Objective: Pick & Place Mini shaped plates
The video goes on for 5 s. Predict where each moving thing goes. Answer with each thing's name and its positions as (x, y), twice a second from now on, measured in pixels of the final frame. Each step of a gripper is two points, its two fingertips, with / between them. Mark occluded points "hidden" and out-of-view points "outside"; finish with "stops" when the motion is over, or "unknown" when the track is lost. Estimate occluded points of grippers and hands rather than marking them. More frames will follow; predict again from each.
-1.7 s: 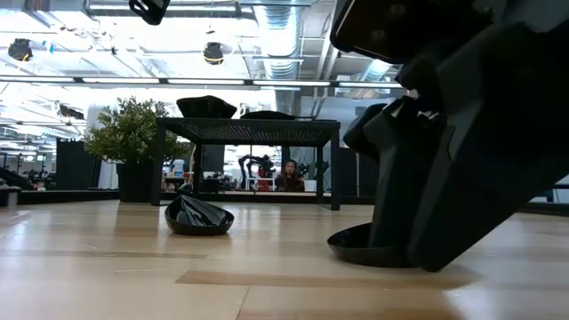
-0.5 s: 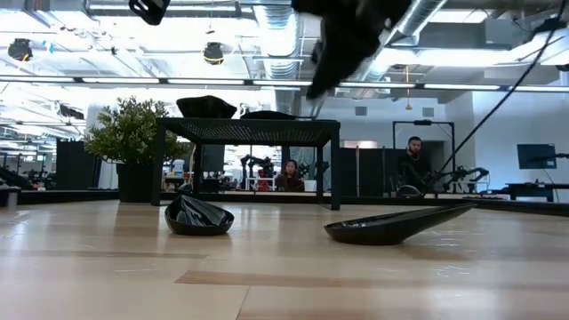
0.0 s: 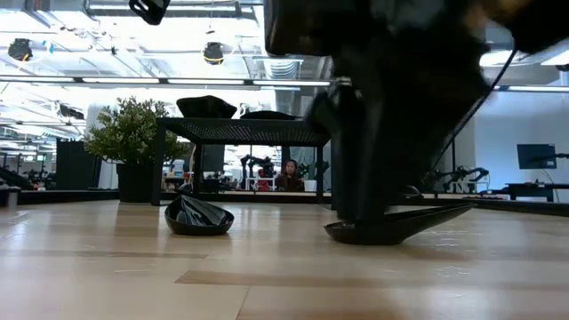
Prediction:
black teardrop mini plate: (396, 225) (409, 221) (415, 219) (415, 219) (396, 182) (349, 103) (332, 100) (316, 113) (314, 119) stops
robot's left gripper: outside outside outside outside outside outside outside outside outside outside (203, 26)/(191, 0)
robot's right gripper: (371, 226)/(349, 225) (385, 248)/(364, 239) (429, 192)/(411, 187) (419, 243)/(404, 233) (404, 232)/(402, 232) (333, 90)/(333, 90) (321, 109)/(321, 109) (314, 115)/(314, 115) (309, 113)/(306, 112) (353, 78)/(345, 81) outside

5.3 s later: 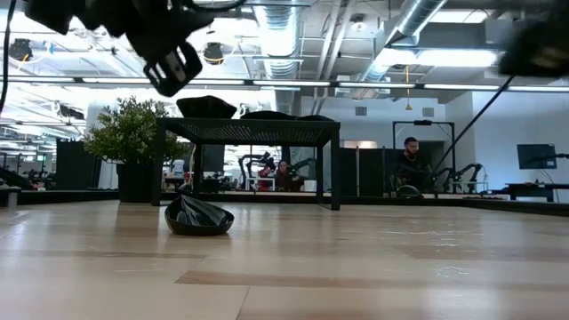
black teardrop mini plate: hidden hidden hidden hidden (377, 138) (322, 41) (320, 68) (323, 108) (313, 117) stops
robot's left gripper: (205, 20)/outside outside outside outside outside outside outside outside outside outside (111, 121)/(92, 100)
robot's right gripper: outside outside outside outside (539, 257)/(537, 256) (315, 49)/(315, 49) (313, 66)/(313, 66) (319, 110)/(318, 110) (315, 103)/(312, 102) (350, 51)/(343, 55) (283, 129)/(281, 129)

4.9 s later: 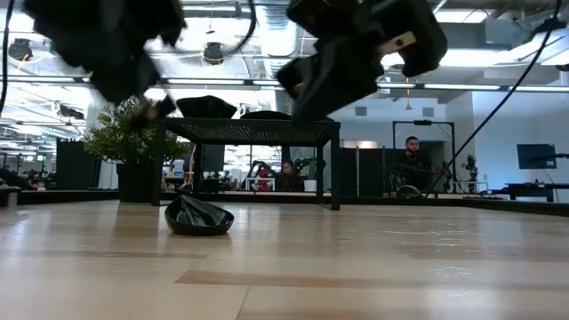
black teardrop mini plate: (198, 217) (197, 217) (196, 217) (195, 217) (196, 217) (200, 218) (201, 218) (201, 218) (201, 215) (213, 200) (284, 91)
robot's left gripper: (137, 83)/(119, 60) (126, 206)/(109, 199) (204, 189)/(199, 186) (186, 160)/(179, 154) (193, 206)/(188, 204) (229, 209)/(225, 205) (236, 114)/(232, 105) (198, 98)/(195, 91) (200, 89)/(196, 81) (200, 89)/(196, 81) (203, 83)/(199, 73)
robot's right gripper: (297, 120)/(294, 121) (231, 148)/(230, 148) (231, 164)/(223, 164) (230, 162)/(220, 160) (233, 167)/(226, 167) (236, 169)/(228, 169) (200, 158)/(191, 154) (193, 198)/(184, 191) (190, 237)/(183, 226) (197, 229)/(196, 228) (268, 61)/(268, 61)

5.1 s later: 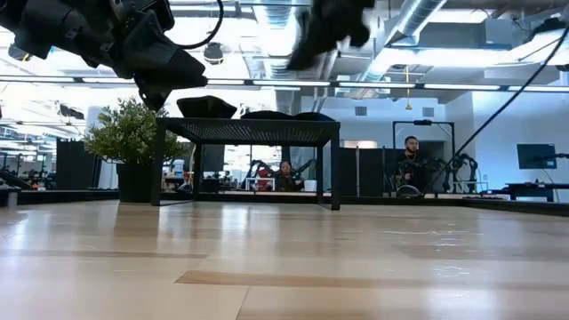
black teardrop mini plate: (301, 64) (315, 102) (315, 111) (314, 117) stops
robot's left gripper: (204, 81)/(201, 71) (206, 78)/(203, 68) (206, 77)/(203, 67) (210, 64)/(206, 54) outside (129, 0)/outside (132, 16)/(124, 7) (139, 31)/(130, 24) (141, 27)/(133, 19) (141, 27)/(133, 19) (136, 20)/(127, 9)
robot's right gripper: (285, 71)/(285, 71) (300, 102)/(300, 102) (302, 105)/(301, 105) (295, 74)/(294, 74) (383, 7)/(378, 10) (413, 55)/(410, 57) (450, 56)/(447, 58) (453, 78)/(450, 80) stops

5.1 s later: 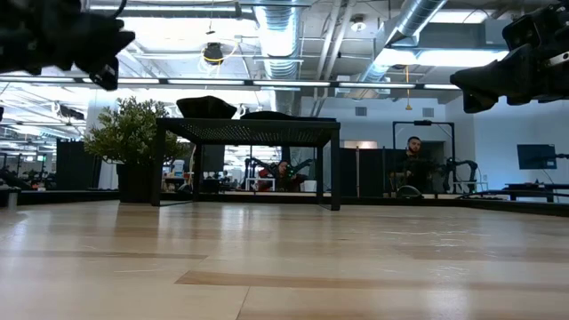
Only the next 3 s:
robot's left gripper: (132, 32)/(122, 22) (121, 58)/(109, 50) (125, 60)/(114, 52) stops

